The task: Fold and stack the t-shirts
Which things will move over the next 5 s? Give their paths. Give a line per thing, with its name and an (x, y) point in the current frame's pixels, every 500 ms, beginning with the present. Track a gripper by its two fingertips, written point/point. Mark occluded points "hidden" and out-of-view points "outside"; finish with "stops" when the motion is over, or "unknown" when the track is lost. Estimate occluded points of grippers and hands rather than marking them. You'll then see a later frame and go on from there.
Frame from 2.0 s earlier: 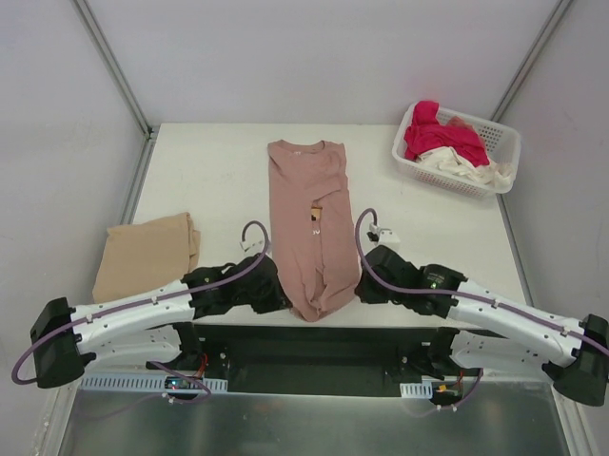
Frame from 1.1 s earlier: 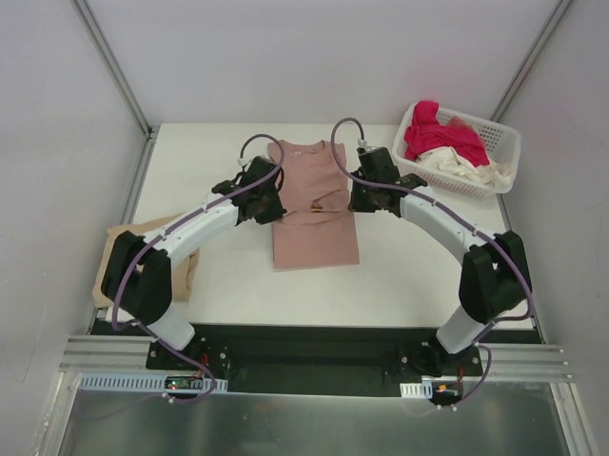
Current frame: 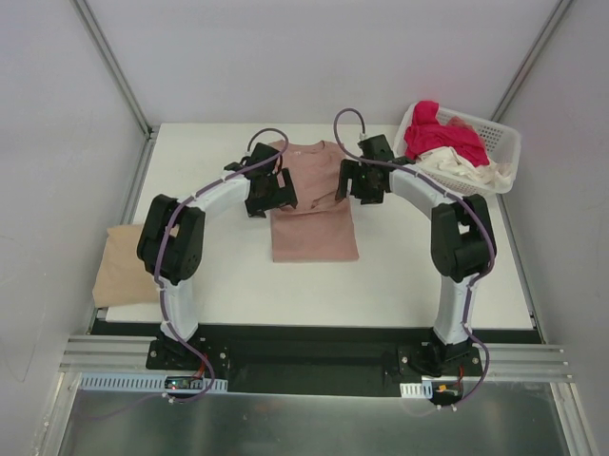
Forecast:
dusty pink t-shirt: (312, 202) (312, 202) (312, 202) (312, 203) (312, 204) (315, 209) (317, 210) (317, 210) (316, 212) (317, 226) (321, 247)
robot's left gripper: (267, 215)/(295, 206) (250, 237)/(280, 226) (239, 263)/(268, 250) (275, 246)/(302, 236) (288, 263)/(315, 255) (272, 273)/(300, 264) (268, 274)/(293, 266) (285, 272)/(289, 270) (290, 273)/(291, 272) (287, 294)/(288, 294) (293, 291)/(293, 291)
robot's right gripper: (337, 197)/(360, 201) (314, 213)/(339, 215) (296, 192)/(321, 194) (319, 207)/(345, 210) (320, 248)/(343, 256) (332, 252)/(356, 260) (352, 247)/(379, 253) (358, 260)/(385, 266) (359, 259)/(365, 260) (365, 282)/(365, 282) (380, 281)/(380, 281)

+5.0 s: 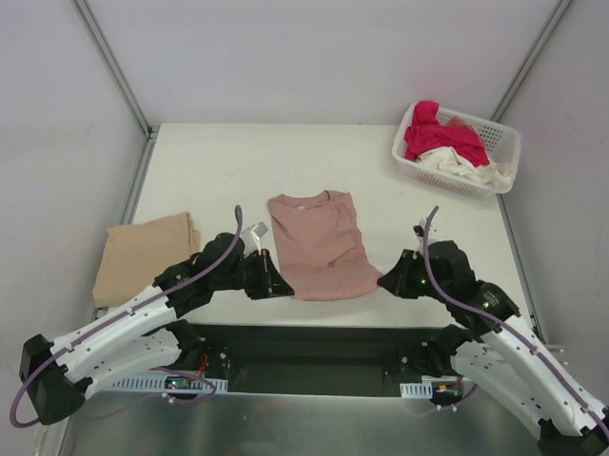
dusty pink t-shirt: (321, 248) (324, 237) (324, 229) (321, 226) (321, 225) (320, 225) (315, 230) (302, 250) stops
robot's left gripper: (293, 291)/(293, 291) (287, 243)/(287, 243) (278, 219)/(279, 219) (276, 204)/(277, 203) (261, 201)/(285, 183) (281, 206)/(306, 191) (276, 210)/(299, 194) (263, 221)/(288, 205) (242, 235)/(270, 223) (245, 259)/(271, 250) (271, 247)/(272, 246)
robot's right gripper: (380, 281)/(380, 281) (381, 225)/(381, 225) (364, 196)/(364, 196) (350, 184)/(351, 184) (339, 184)/(363, 193) (324, 179)/(346, 188) (315, 177)/(334, 189) (315, 214)/(338, 224) (363, 219)/(391, 226) (385, 261)/(415, 266) (388, 265)/(420, 267)

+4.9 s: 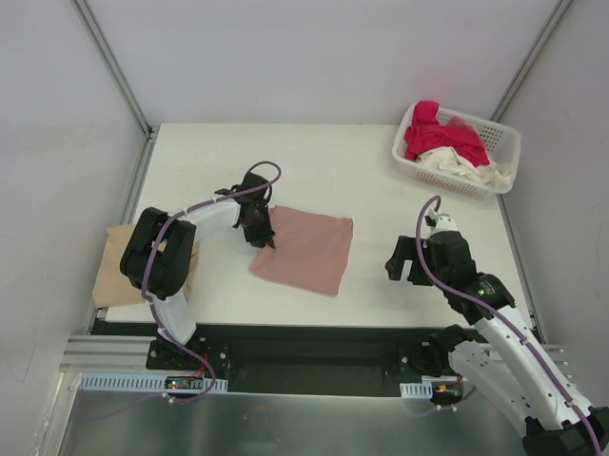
dusty pink t-shirt: (304, 250) (273, 255) (206, 253) (180, 244) (161, 249) (157, 250) (149, 244) (145, 253) stops
robot's left gripper: (269, 247)/(272, 247) (234, 250)/(235, 250) (172, 237)/(173, 237) (150, 218)/(152, 219) (132, 236)/(133, 236) (124, 232)/(125, 232) (117, 217)/(119, 217) (90, 243)/(123, 243) (97, 216)/(135, 205) (210, 234)/(242, 225) (224, 242)/(254, 238)
robot's right gripper: (388, 265)/(419, 267) (396, 267)/(429, 270) (400, 266)/(433, 269) (399, 266)/(433, 269) (401, 265)/(434, 269) (401, 265)/(435, 269) (401, 266)/(434, 269) (401, 266)/(434, 269) (401, 265)/(435, 269) (406, 259)/(439, 265) (402, 257)/(433, 266)

